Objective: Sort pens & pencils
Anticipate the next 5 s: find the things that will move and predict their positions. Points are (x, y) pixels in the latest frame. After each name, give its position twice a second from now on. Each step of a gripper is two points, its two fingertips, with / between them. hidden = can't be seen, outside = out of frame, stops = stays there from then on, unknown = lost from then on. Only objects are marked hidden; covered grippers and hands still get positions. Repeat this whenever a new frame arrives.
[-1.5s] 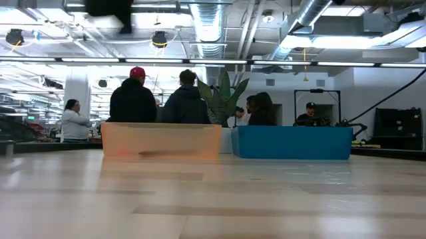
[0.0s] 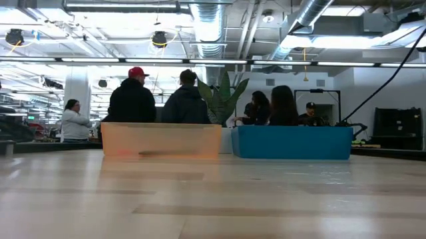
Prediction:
robot's left gripper: outside outside outside outside outside outside outside (114, 13)/(110, 4) (102, 49)/(97, 41) (95, 41)/(89, 34) (95, 42)/(89, 34)
robot's right gripper: outside outside (284, 81)/(284, 81) (294, 144)/(293, 143) (283, 130)/(281, 128) outside/(313, 2) outside (350, 12)/(338, 31) (335, 44)/(326, 59) (329, 59)/(324, 74) (329, 59)/(324, 74)

